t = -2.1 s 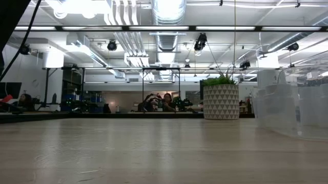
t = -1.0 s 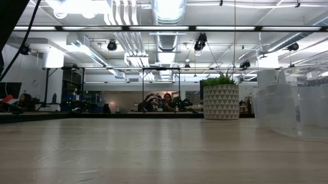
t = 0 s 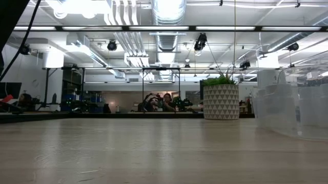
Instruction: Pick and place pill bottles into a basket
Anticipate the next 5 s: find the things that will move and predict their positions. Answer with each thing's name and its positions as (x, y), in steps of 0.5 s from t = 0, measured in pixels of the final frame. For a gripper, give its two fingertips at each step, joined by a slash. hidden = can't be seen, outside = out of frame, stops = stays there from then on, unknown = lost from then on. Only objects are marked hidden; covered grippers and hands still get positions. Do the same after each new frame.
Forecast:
white pill bottle: hidden hidden hidden hidden hidden (314, 5) (325, 36) hidden hidden hidden hidden
left gripper: outside outside outside outside outside outside outside (115, 13)/(110, 0) (111, 24)/(107, 1) (103, 36)/(98, 13) (95, 35)/(86, 11)

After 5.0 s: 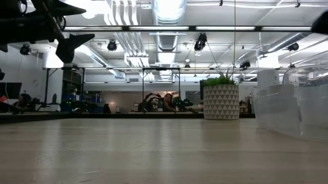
left gripper: (95, 35)/(86, 11) (94, 34)/(85, 9) (94, 36)/(86, 11) (95, 44)/(88, 19) (94, 52)/(85, 23) (75, 63)/(56, 34) (52, 74)/(21, 46) (26, 86)/(0, 63) (8, 95)/(0, 77) outside outside

